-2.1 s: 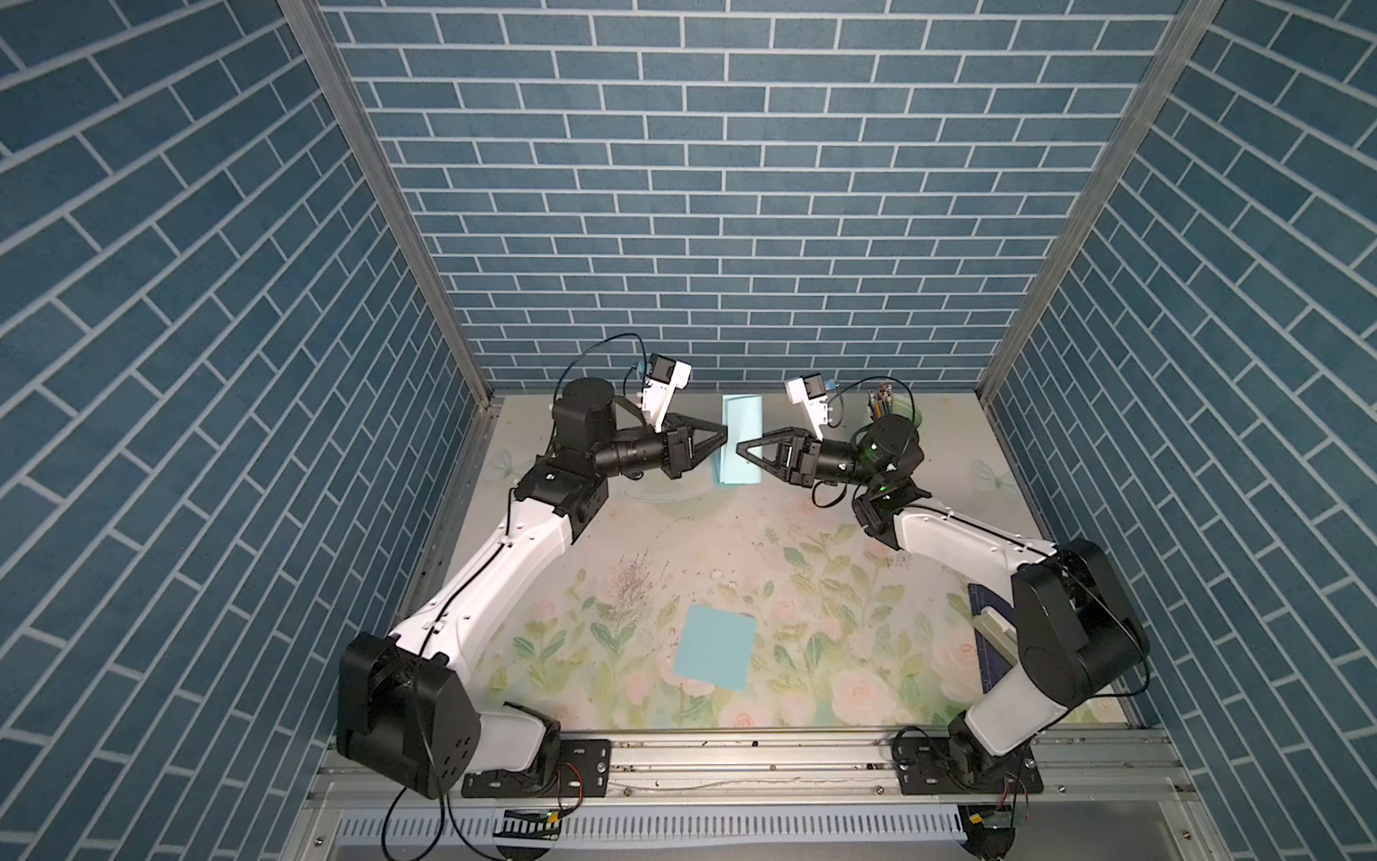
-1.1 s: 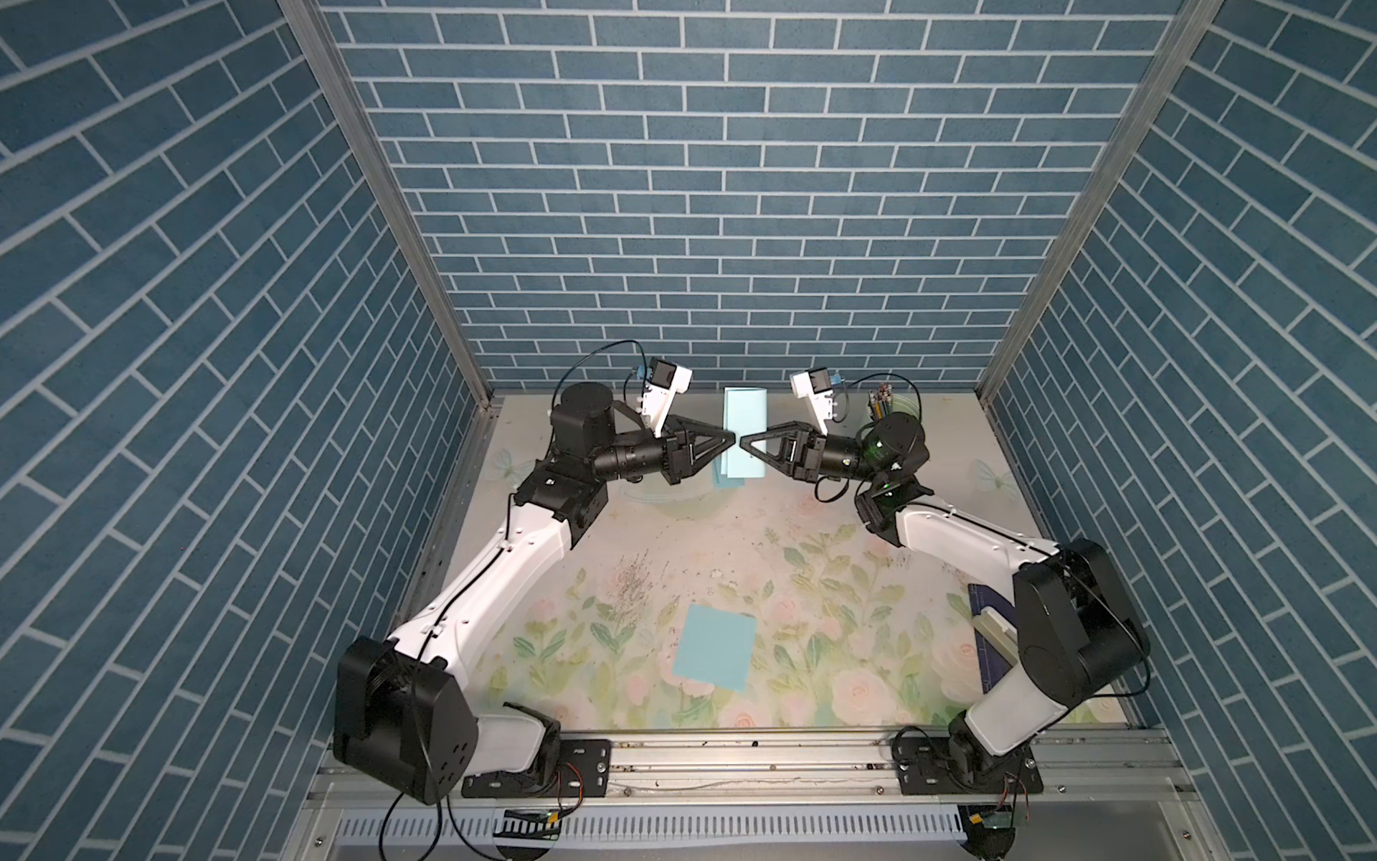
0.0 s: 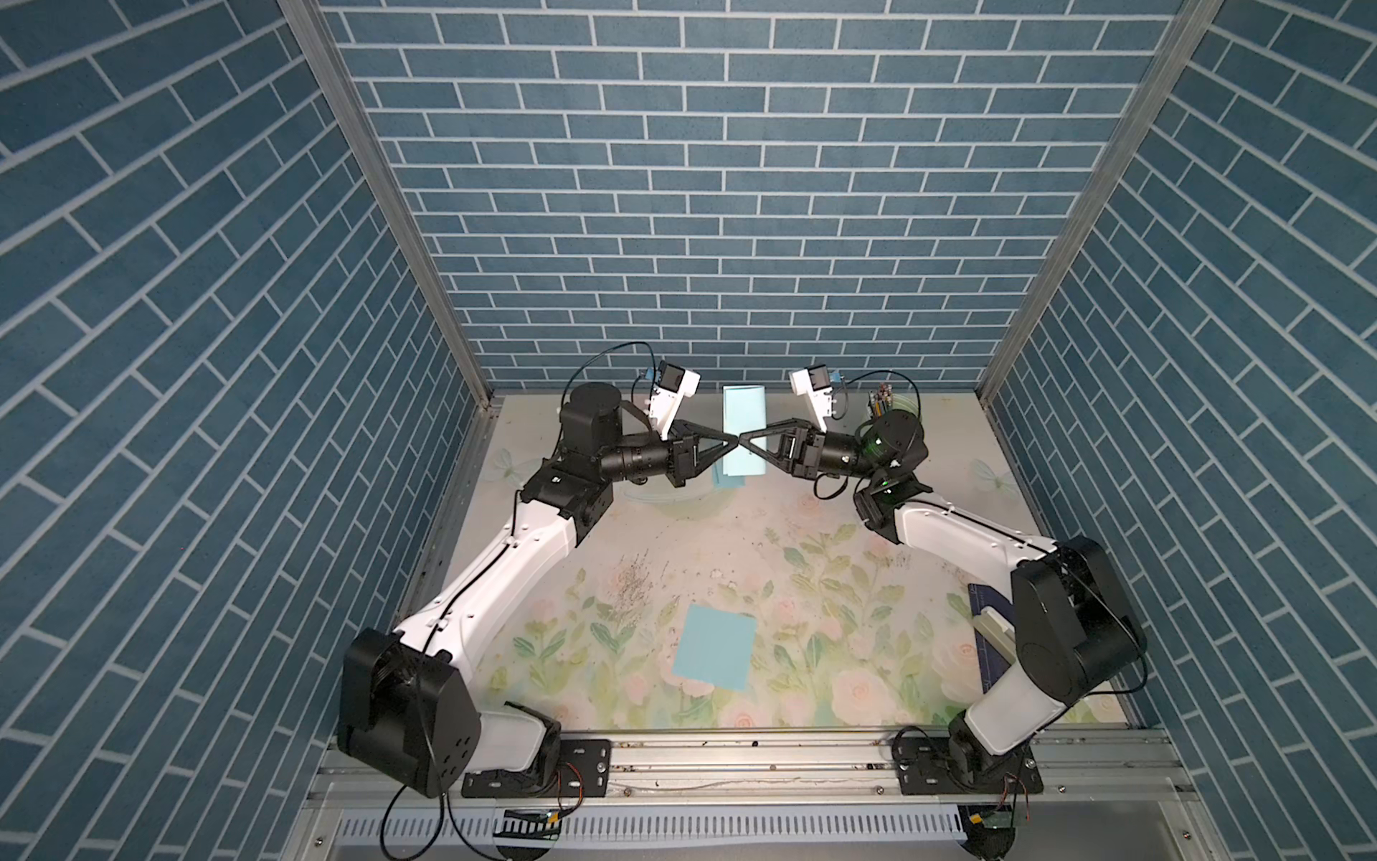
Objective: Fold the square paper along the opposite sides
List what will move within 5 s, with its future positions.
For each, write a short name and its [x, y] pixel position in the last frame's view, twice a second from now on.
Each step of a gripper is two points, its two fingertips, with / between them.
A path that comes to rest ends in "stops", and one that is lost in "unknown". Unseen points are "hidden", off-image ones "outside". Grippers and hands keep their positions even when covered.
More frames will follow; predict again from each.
robot's left gripper: [735, 440]/[738, 442] [736, 443]/[737, 443] [742, 450]/[742, 451] [741, 449]/[743, 451] [740, 428]/[754, 443] [758, 431]/[762, 435] [758, 436]/[763, 444] [754, 431]/[754, 432] [747, 411]/[747, 412] stops

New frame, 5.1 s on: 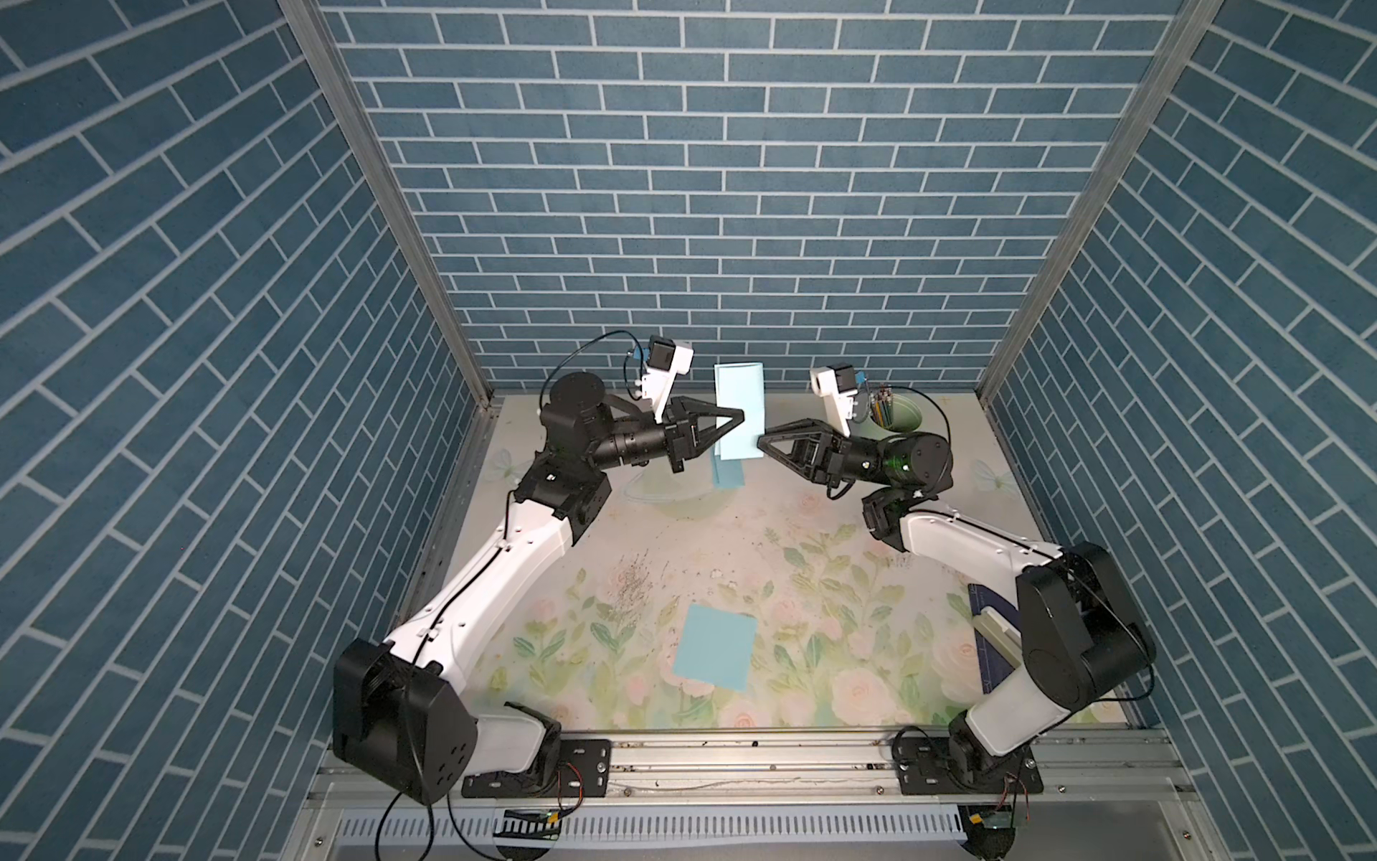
light blue paper: [740, 411] [740, 411] [740, 414] [738, 424] [738, 426] [739, 431] [745, 474] [754, 543] [751, 559] stops
robot's left gripper: [742, 414]/[742, 415] [741, 415]/[742, 415] [741, 421]/[742, 422] [740, 430]/[740, 430] [734, 421]/[739, 430] [738, 414]/[738, 414] [754, 480]/[754, 481] [762, 539]/[762, 539] [757, 552]/[757, 552] stops
robot's right gripper: [760, 440]/[756, 436] [755, 445]/[755, 444] [759, 433]/[749, 422] [748, 395]/[748, 395] [748, 393]/[748, 393] [747, 393]/[747, 393] [789, 467]/[799, 461] [776, 544]/[776, 544] [765, 563]/[765, 563] stops

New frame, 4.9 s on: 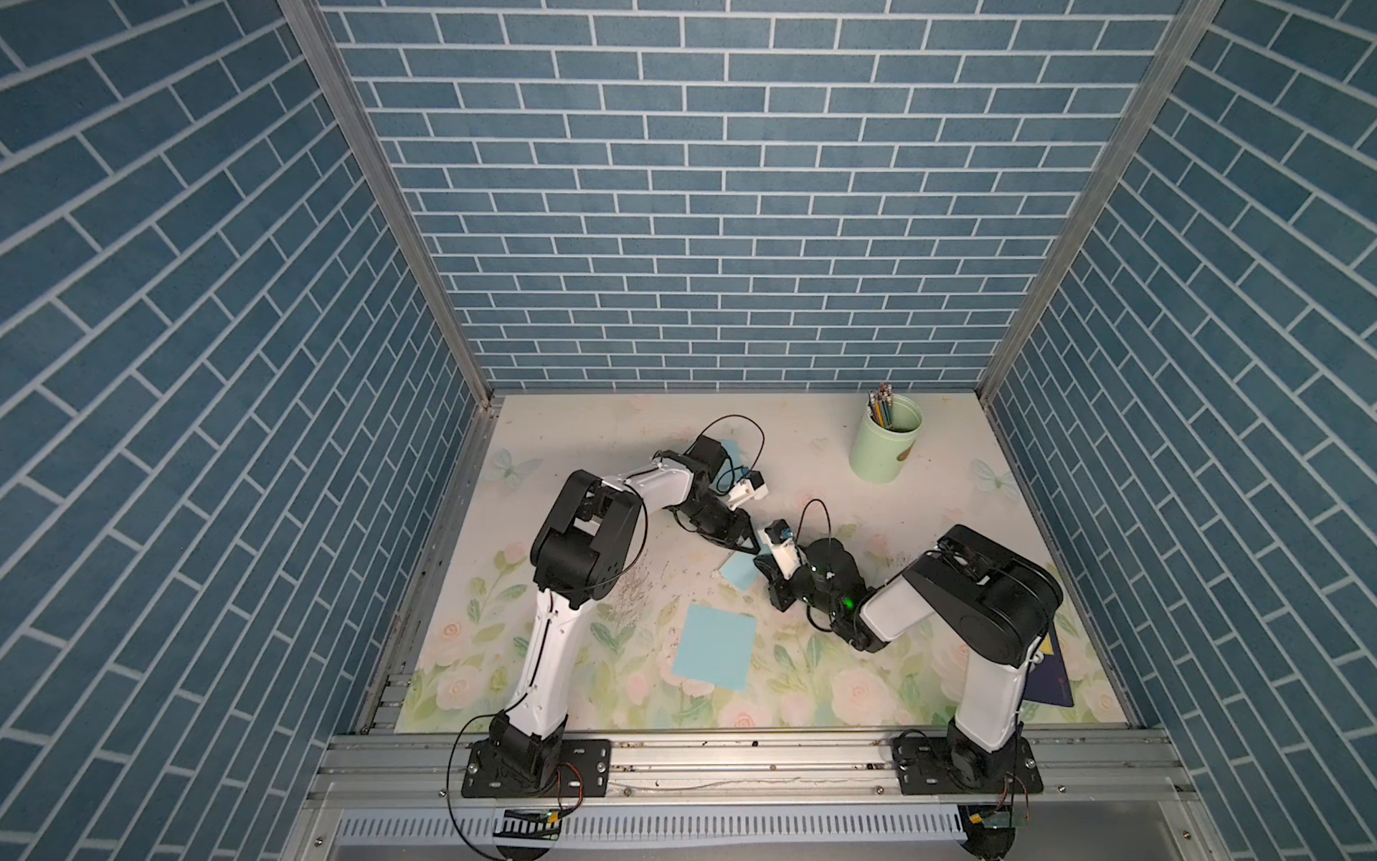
robot's right gripper: [755, 562]/[755, 562] [753, 561]/[753, 561] [750, 564]/[750, 564] [743, 578]/[743, 578] [737, 592]/[737, 592] [769, 540]/[769, 540] [752, 531]/[752, 531] [760, 523]/[761, 523] [773, 526]/[773, 526] [745, 543]/[745, 542] [744, 547]/[744, 547]

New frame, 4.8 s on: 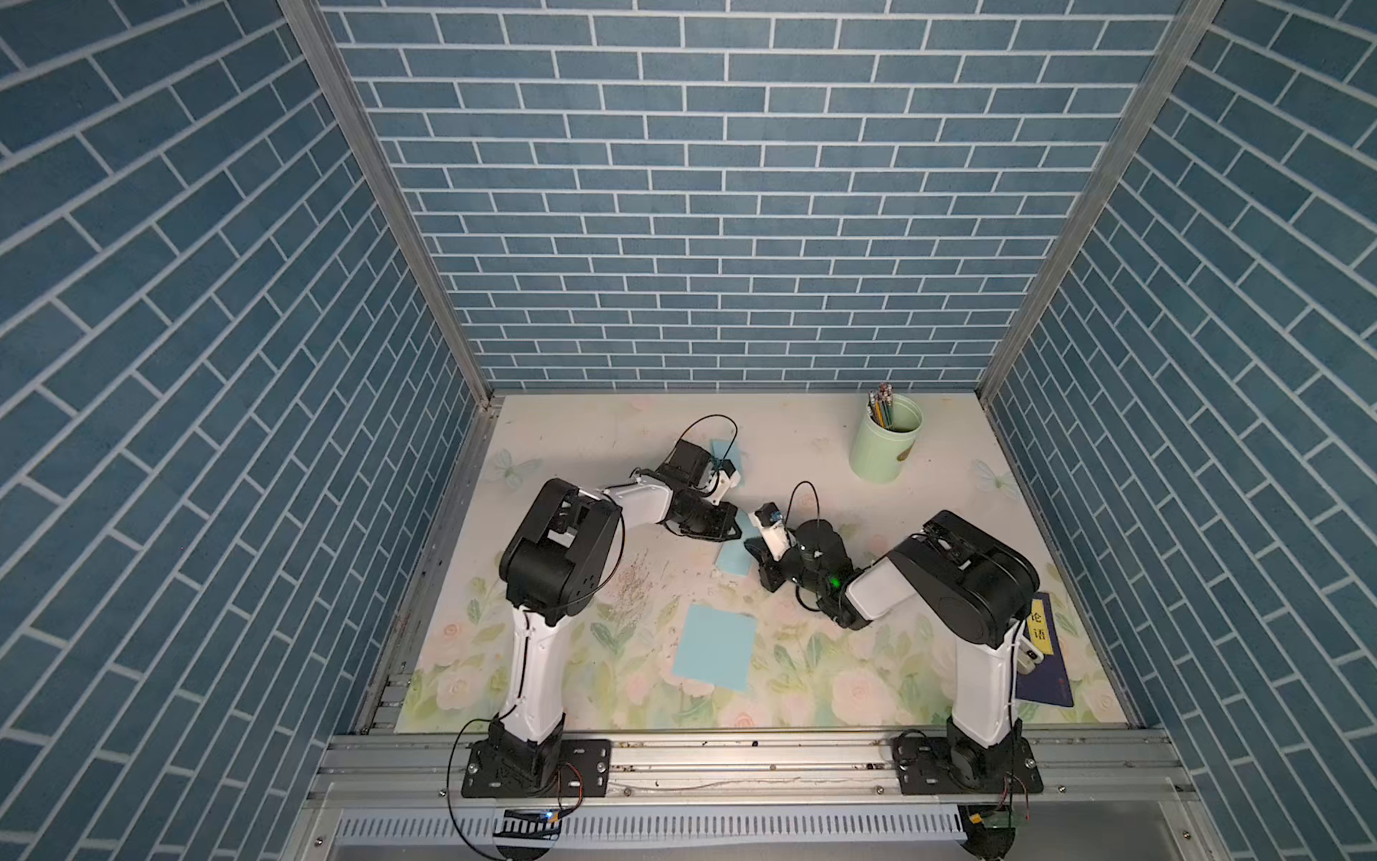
light blue paper: [738, 545] [738, 545] [738, 545] [737, 546] [735, 554] [738, 555] [733, 537] [686, 435] [678, 476] [680, 470] [682, 465]
robot's left gripper: [737, 535]/[738, 535] [737, 535]/[737, 535] [736, 535]/[737, 535] [735, 534]/[735, 534] [735, 545]/[736, 545] [736, 545]/[737, 544] [737, 544]/[737, 544] [687, 425]/[688, 425] [674, 469]/[674, 469] [678, 461]/[679, 461] [670, 454]/[691, 451]
robot's right gripper: [745, 545]/[745, 545] [742, 554]/[742, 554] [742, 573]/[742, 572] [744, 582]/[744, 582] [758, 534]/[758, 534] [747, 525]/[747, 525] [768, 522]/[768, 522] stops

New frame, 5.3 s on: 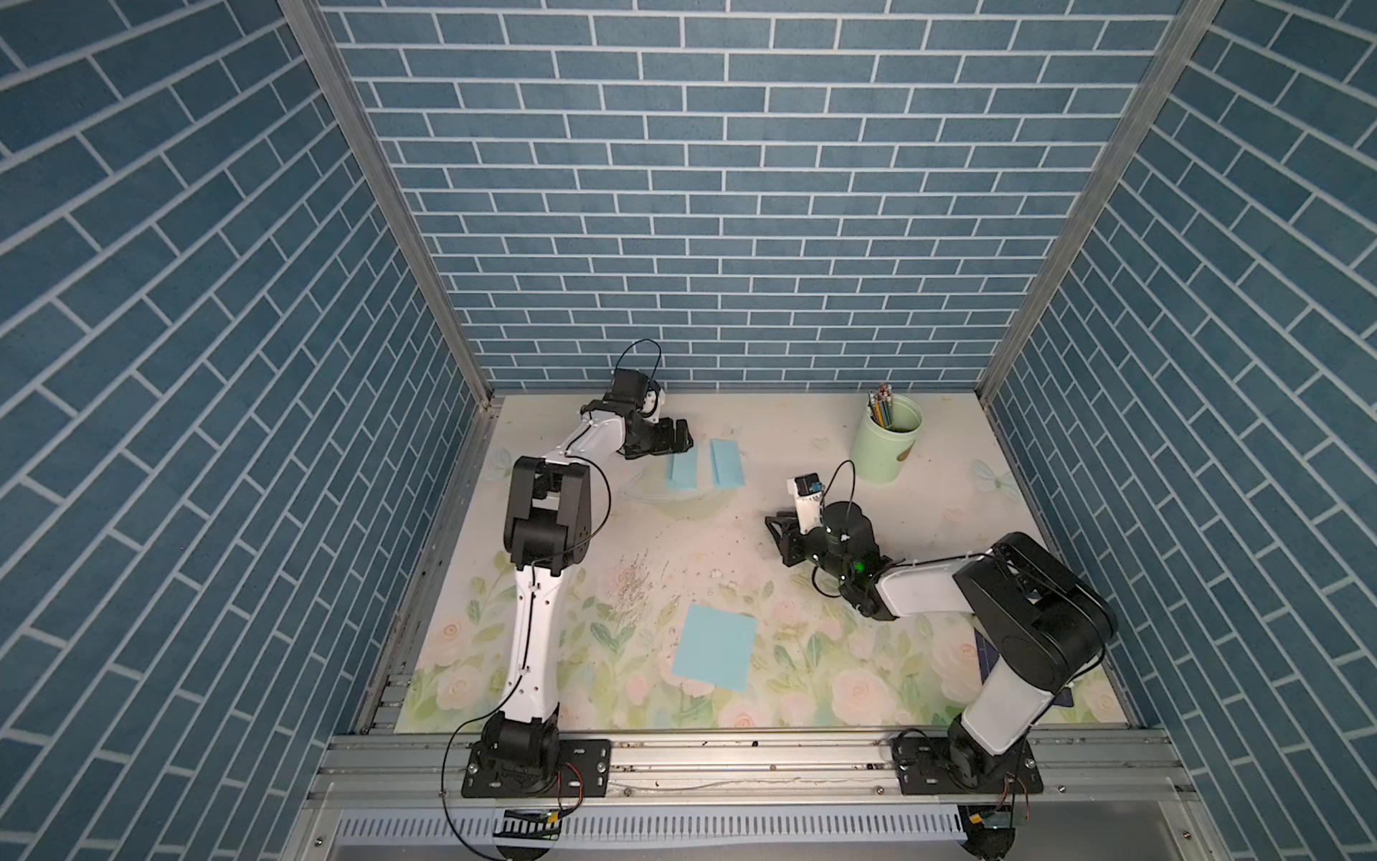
light blue paper: [714, 646] [714, 646] [714, 646] [714, 646] [714, 636] [714, 626] [708, 604] [710, 603] stops
robot's left gripper: [655, 447]/[692, 443] [637, 448]/[683, 442] [650, 541]/[695, 538] [651, 570]/[694, 566] [650, 545]/[695, 540] [650, 548]/[695, 542] [648, 569]/[691, 559] [661, 604]/[706, 590] [678, 592]/[713, 580] [686, 579]/[716, 569] [681, 579]/[716, 570]
robot's right gripper: [765, 520]/[775, 516] [734, 589]/[745, 579] [744, 633]/[753, 622] [744, 577]/[754, 569] [716, 679]/[731, 629] [722, 657]/[740, 611] [742, 585]/[768, 561] [735, 599]/[755, 583] [713, 612]/[730, 595] [707, 613]/[723, 596] [740, 589]/[761, 578]

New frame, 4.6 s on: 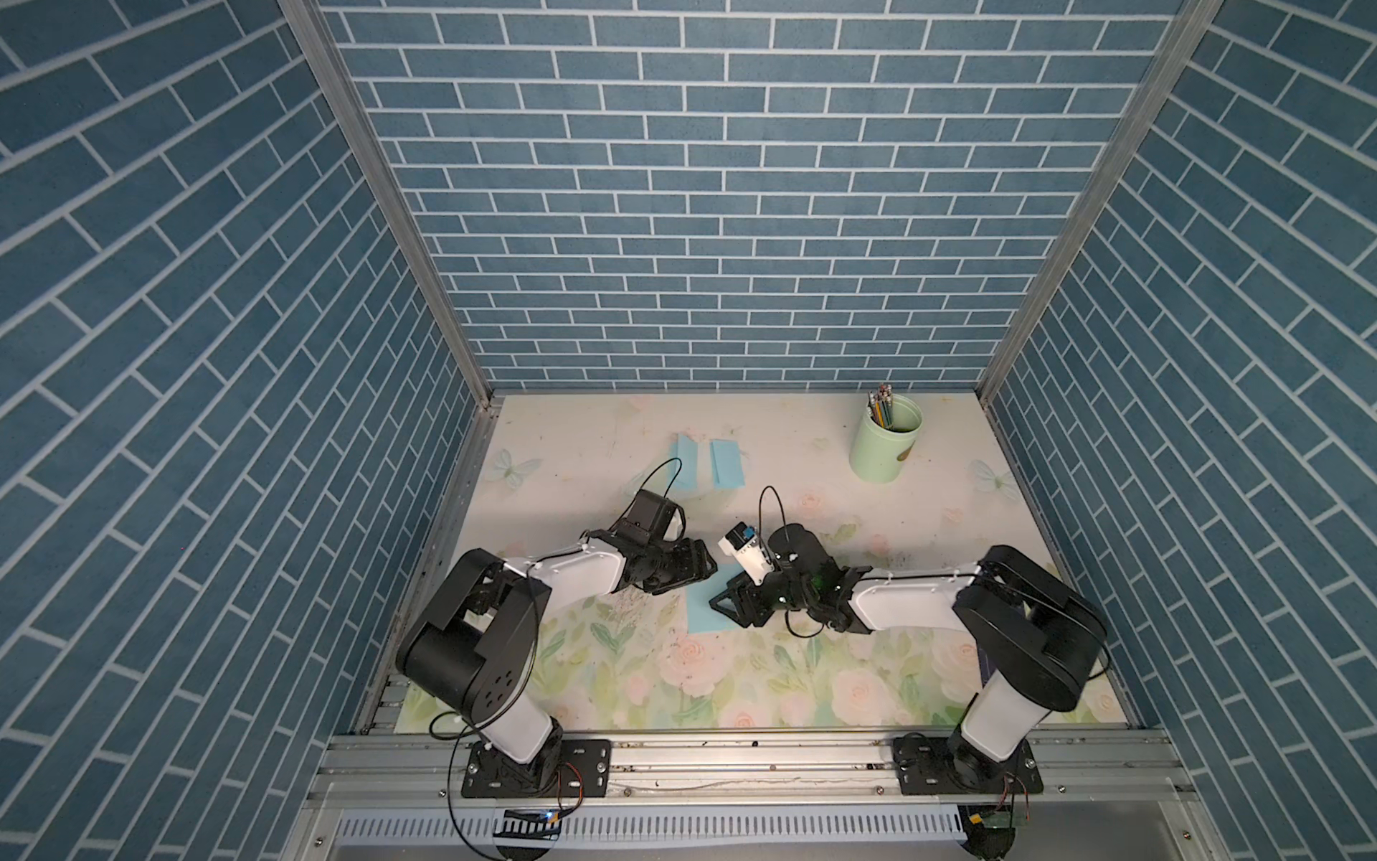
robot's right gripper: [711, 602]/[728, 585] [743, 602]/[763, 593] [712, 615]/[729, 605] [718, 609]/[733, 599] [755, 603]/[758, 601] [725, 597]/[728, 595] [726, 595]/[741, 585] [739, 597]/[759, 595] [717, 597]/[734, 596] [704, 604]/[719, 602] [722, 577]/[739, 574]

